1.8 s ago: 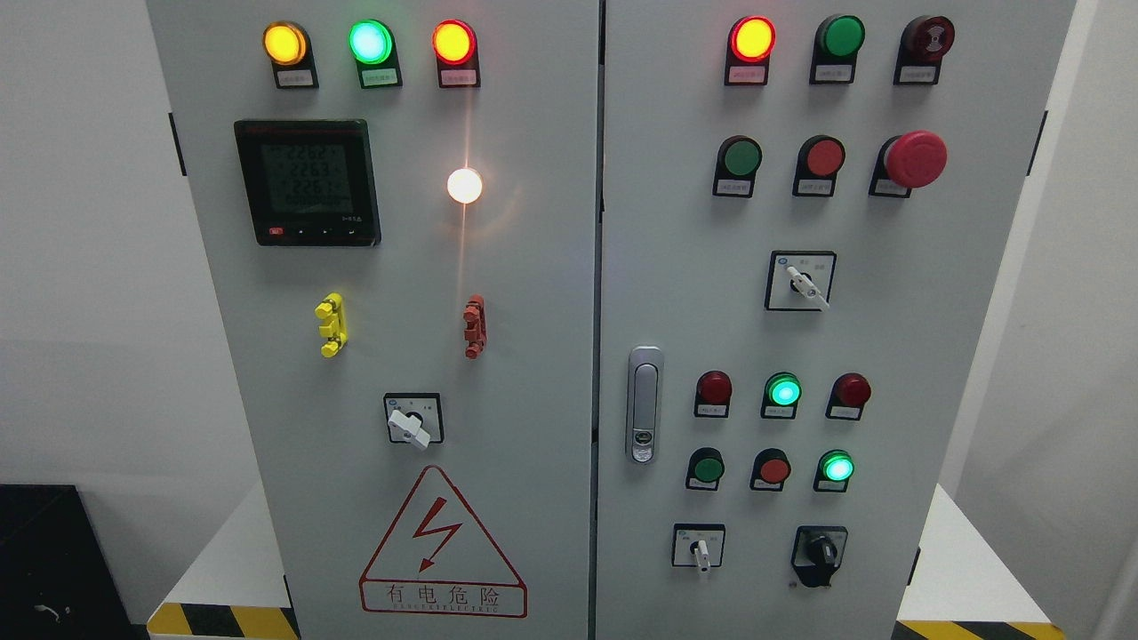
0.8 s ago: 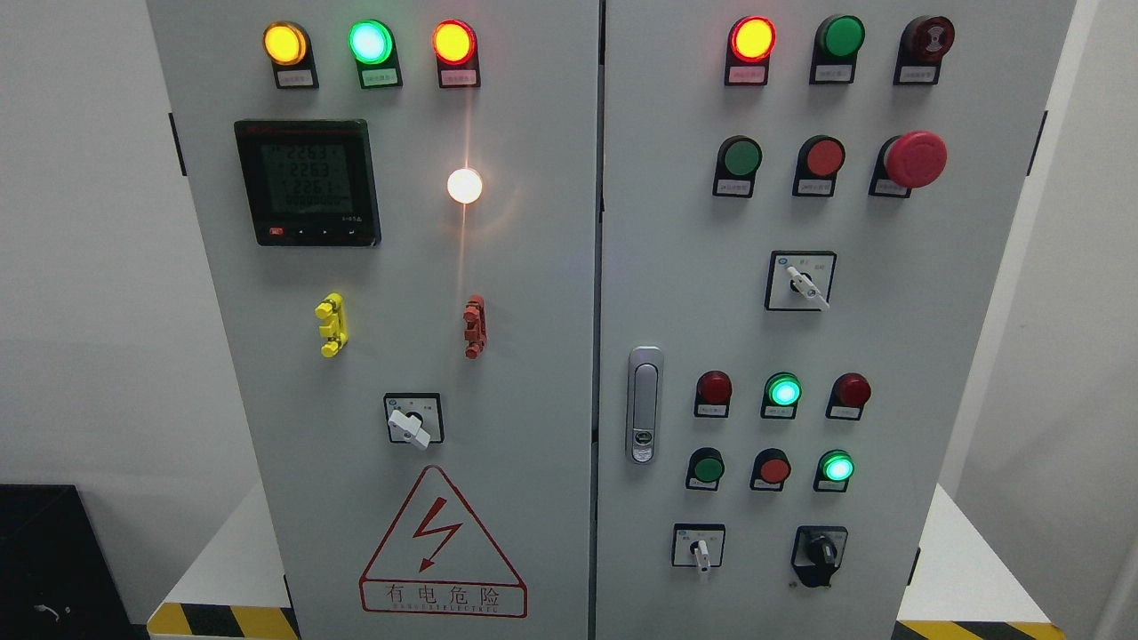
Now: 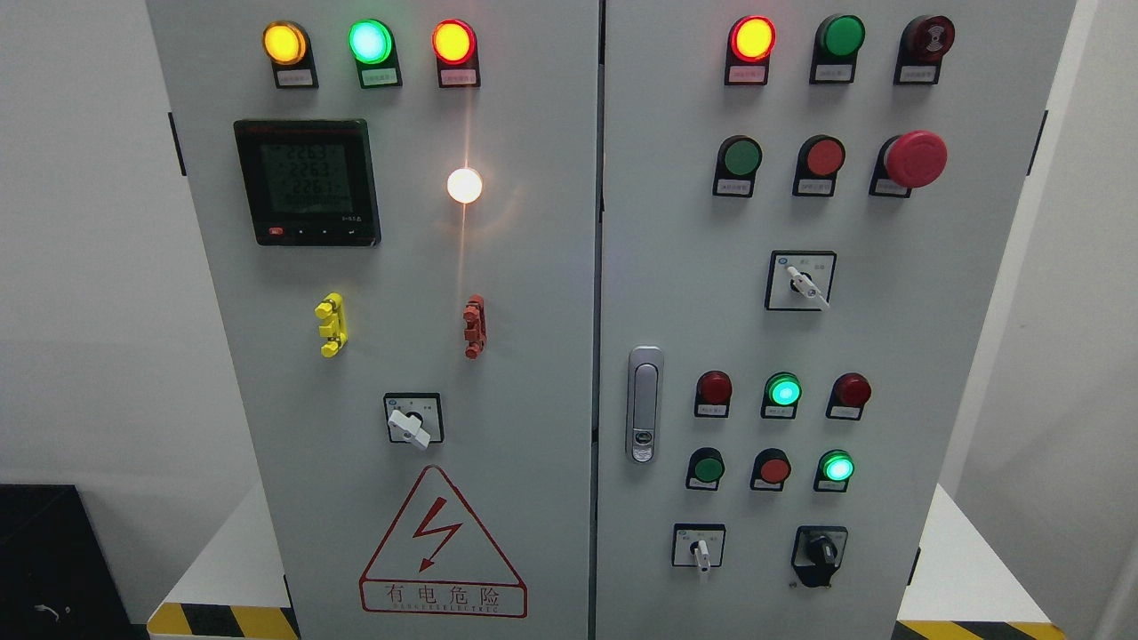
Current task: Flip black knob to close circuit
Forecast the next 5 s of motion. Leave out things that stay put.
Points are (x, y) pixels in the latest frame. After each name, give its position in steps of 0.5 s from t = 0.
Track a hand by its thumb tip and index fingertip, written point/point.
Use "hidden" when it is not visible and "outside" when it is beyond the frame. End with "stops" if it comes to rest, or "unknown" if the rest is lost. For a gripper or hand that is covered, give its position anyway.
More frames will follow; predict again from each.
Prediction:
grey robot hand: outside outside outside outside outside outside outside (789, 612)/(858, 609) (791, 590)/(862, 589) (796, 576)/(867, 575) (803, 574)/(875, 573)

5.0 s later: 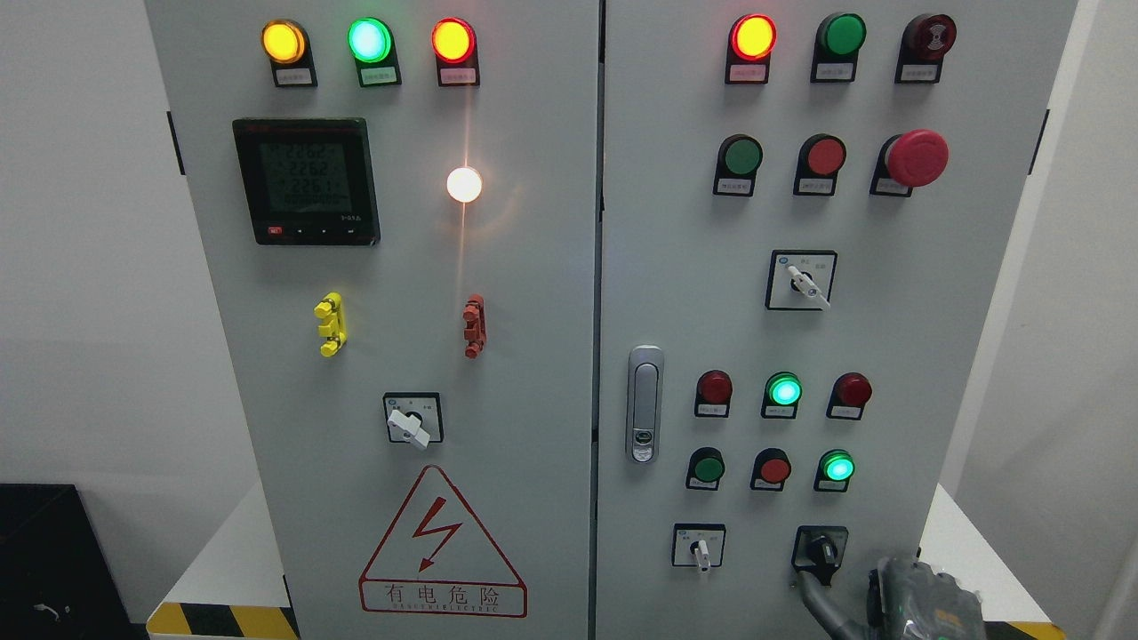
grey robot hand: (804, 574)/(875, 572) (809, 574)/(881, 572) (815, 575)/(888, 573) (821, 576)/(894, 574) (829, 579)/(900, 573) (832, 580)/(903, 572) (830, 578)/(902, 571) (820, 584)/(890, 581) (808, 594)/(876, 594) (793, 615)/(855, 615) outside

